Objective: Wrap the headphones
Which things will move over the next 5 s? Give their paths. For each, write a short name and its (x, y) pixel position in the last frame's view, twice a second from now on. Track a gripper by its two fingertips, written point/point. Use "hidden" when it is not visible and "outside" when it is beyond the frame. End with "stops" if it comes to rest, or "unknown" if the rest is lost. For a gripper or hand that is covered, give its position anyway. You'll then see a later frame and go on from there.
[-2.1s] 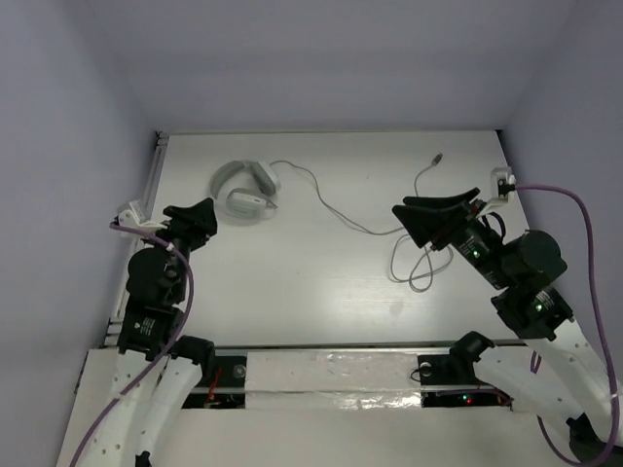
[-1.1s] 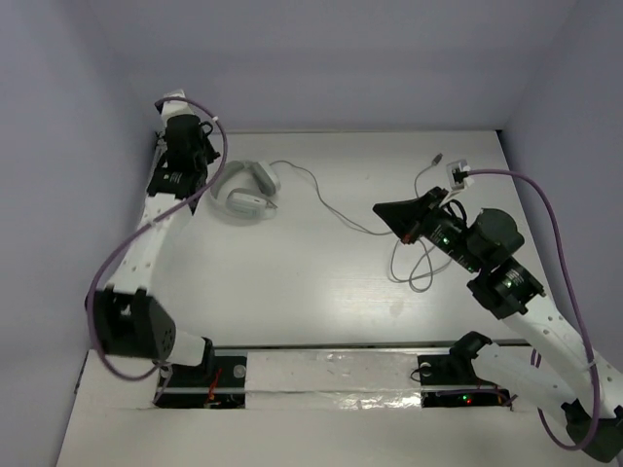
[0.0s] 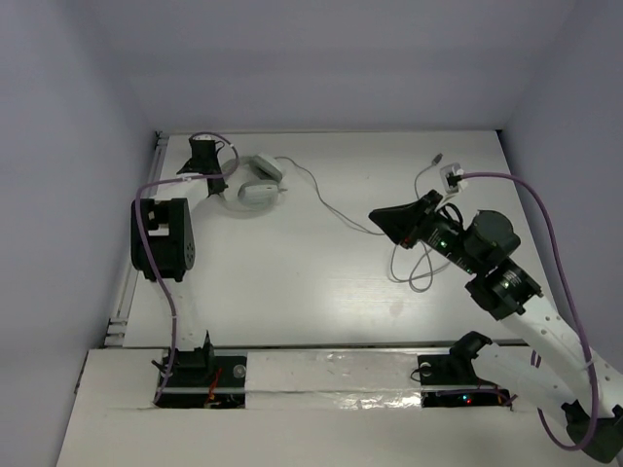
white wired headphones: (253, 182) (257, 189) (257, 189) (257, 188) (260, 186) (268, 187) (280, 155) (281, 127) (281, 120) (282, 110) (279, 104)
robot's left gripper: (213, 190)/(216, 190) (216, 201)/(231, 197) (219, 201)/(230, 198) (222, 191)/(230, 190) (224, 192)/(228, 192) (229, 185)/(232, 185) (242, 155)/(245, 155) (245, 119)/(248, 118) (246, 114)/(249, 113) (247, 105)/(250, 104) (247, 102)/(250, 101)
robot's right gripper: (369, 214)/(371, 212) (371, 215)/(373, 214) (367, 215)/(369, 214) (365, 215)/(367, 214) (370, 214)/(372, 212) (355, 202)/(355, 202) (328, 206)/(350, 192) (323, 208)/(344, 197) (313, 224)/(324, 216) (308, 226)/(322, 217) (308, 220)/(324, 211)

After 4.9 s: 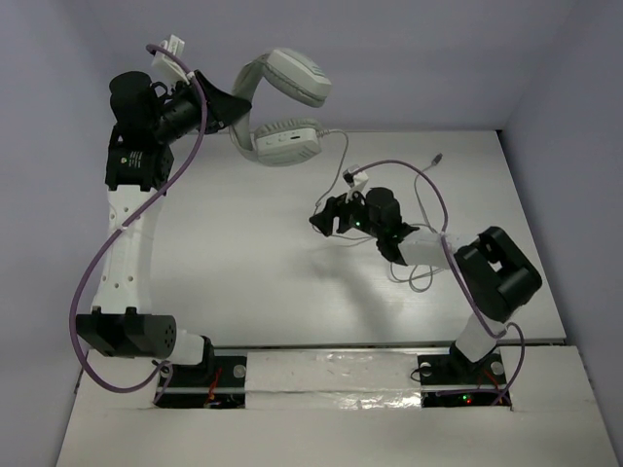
white wired headphones: (281, 107) (268, 81) (236, 89) (257, 132) (291, 170) (322, 193) (338, 205) (339, 209) (336, 208) (320, 183) (313, 139)
robot's left gripper: (247, 103)/(249, 102) (239, 89)/(241, 87) (201, 112)/(202, 109) (207, 148)/(210, 146) (245, 167)/(250, 167) (286, 175)/(290, 177) (305, 182)/(308, 183) (303, 187)/(306, 188) (311, 181)/(314, 182) (296, 163)/(298, 164) (286, 127)/(288, 127)
robot's right gripper: (310, 219)/(325, 210) (295, 240)/(304, 234) (268, 288)/(272, 285) (287, 260)/(287, 260) (335, 157)/(335, 157) (332, 138)/(332, 138) (341, 148)/(341, 148) (376, 143)/(376, 143) (370, 141)/(373, 140) (354, 164)/(354, 164) (323, 202)/(325, 201)

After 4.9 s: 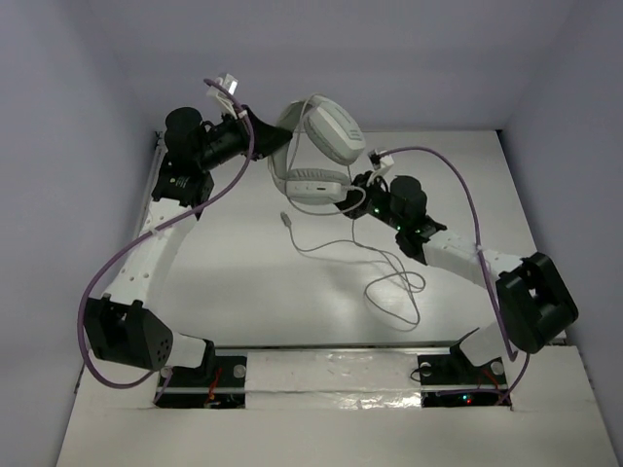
white wired headphones: (317, 150) (294, 95) (276, 82) (289, 94) (314, 161) (313, 189) (322, 222) (327, 222) (326, 213) (320, 182) (308, 121)
robot's left gripper: (288, 132)/(291, 133) (259, 101)/(261, 100) (226, 94)/(230, 92) (241, 98)/(245, 97) (267, 149)/(272, 149) (271, 169)/(275, 170) (278, 201)/(282, 202) (288, 198)/(292, 200) (286, 185)/(290, 187) (290, 165)/(293, 167) (274, 109)/(277, 109)
robot's right gripper: (328, 195)/(329, 195) (279, 253)/(280, 252) (271, 281)/(271, 280) (279, 279)/(279, 279) (288, 248)/(288, 247) (316, 201)/(316, 201) (331, 174)/(331, 174) (363, 163)/(366, 162) (368, 172)/(374, 171) (343, 191)/(349, 189) (308, 228)/(312, 226)

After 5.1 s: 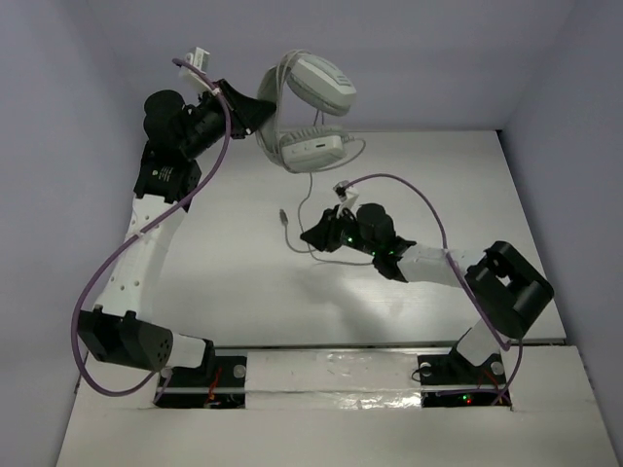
white wired headphones: (307, 112) (297, 91) (291, 84) (290, 86) (278, 83) (270, 114) (294, 165) (311, 207) (320, 229) (319, 218) (327, 190)
robot's left gripper: (271, 104)/(273, 103) (258, 95)/(260, 93) (252, 87)/(255, 85) (250, 87)/(253, 85) (227, 86)/(231, 85) (216, 123)/(220, 121) (247, 161)/(251, 161) (267, 188)/(271, 189) (282, 199)/(286, 201) (282, 188)/(286, 190) (291, 154)/(295, 156)
robot's right gripper: (299, 236)/(303, 235) (283, 260)/(284, 259) (298, 213)/(317, 205) (285, 233)/(290, 229) (268, 273)/(268, 272) (285, 294)/(284, 293) (288, 244)/(288, 244) (321, 187)/(321, 187) (353, 182)/(355, 182) (369, 180)/(372, 179) (331, 192)/(339, 190)

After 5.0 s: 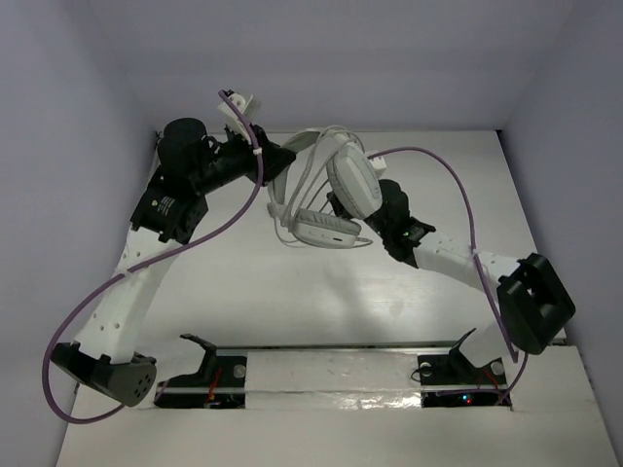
white wired headphones: (327, 188) (331, 174) (324, 142) (313, 108) (304, 99) (296, 90) (287, 94) (296, 156) (333, 185) (339, 216) (340, 227)
robot's left gripper: (292, 152)/(295, 154) (295, 139)/(298, 141) (282, 111)/(285, 111) (261, 98)/(265, 98) (253, 100)/(257, 99) (240, 86)/(244, 85) (227, 95)/(231, 94) (248, 150)/(252, 150) (287, 169)/(291, 170) (301, 196)/(305, 197) (307, 200)/(310, 202)
robot's right gripper: (329, 192)/(337, 190) (309, 197)/(318, 194) (273, 234)/(277, 232) (254, 259)/(257, 256) (253, 275)/(257, 270) (266, 286)/(269, 283) (270, 296)/(270, 296) (285, 271)/(285, 271) (324, 218)/(324, 218) (366, 180)/(366, 180) (378, 169)/(378, 169)

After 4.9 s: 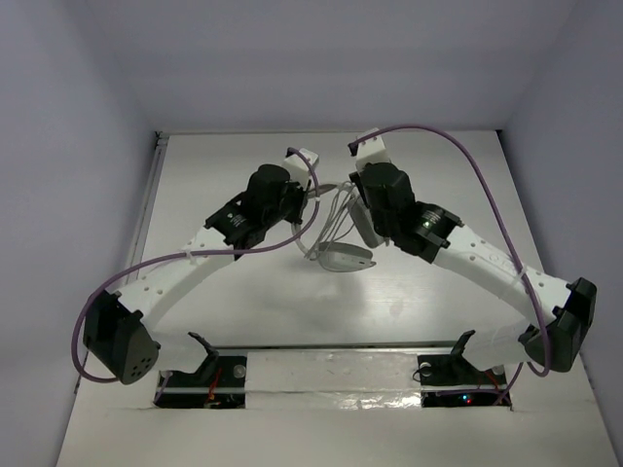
white wired headphones: (340, 227) (340, 229) (340, 224) (340, 213) (336, 196) (320, 198) (322, 235) (332, 265) (338, 255) (338, 234) (337, 224)
robot's left gripper: (303, 199)/(307, 201) (308, 201)/(312, 203) (309, 192)/(312, 195) (308, 175)/(312, 177) (299, 165)/(302, 167) (275, 185)/(279, 185) (276, 218)/(280, 218) (294, 252)/(298, 252) (292, 251)/(296, 251) (295, 234)/(299, 233) (292, 220)/(310, 216)
robot's right gripper: (377, 172)/(377, 172) (378, 172)/(381, 170) (373, 172)/(387, 169) (345, 187)/(356, 183) (332, 207)/(340, 203) (350, 218)/(362, 215) (387, 217)/(398, 217) (393, 220)/(405, 221) (388, 223)/(400, 223) stops

